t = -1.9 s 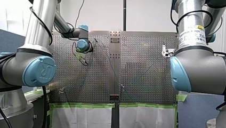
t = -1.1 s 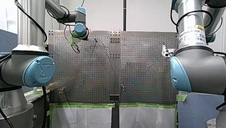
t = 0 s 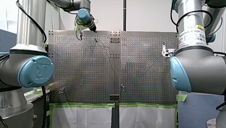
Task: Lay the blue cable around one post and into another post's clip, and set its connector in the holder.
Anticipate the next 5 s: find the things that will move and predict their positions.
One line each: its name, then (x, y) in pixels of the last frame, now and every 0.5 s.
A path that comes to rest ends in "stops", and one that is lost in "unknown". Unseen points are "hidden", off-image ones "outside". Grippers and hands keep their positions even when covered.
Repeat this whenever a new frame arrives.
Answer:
robot's left gripper: (95, 29) (96, 25) (94, 29) (92, 32) (91, 34) stops

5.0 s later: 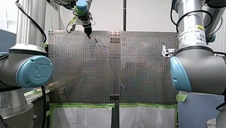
robot's left gripper: (90, 34) (88, 31) (89, 34) (88, 38) (90, 39) (94, 47) (97, 57) (100, 61) (103, 56) (105, 47) (104, 44)

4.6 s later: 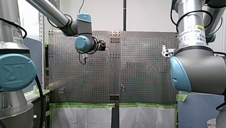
robot's left gripper: (105, 46) (104, 44) (103, 45) (102, 47) (102, 43) (101, 43) (99, 44) (98, 43) (97, 42) stops

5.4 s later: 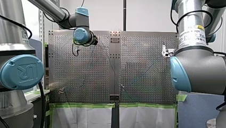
robot's left gripper: (96, 41) (95, 39) (95, 37) (96, 36) (96, 40) (99, 42) (98, 44) (95, 50) (98, 48) (97, 50) (96, 51)

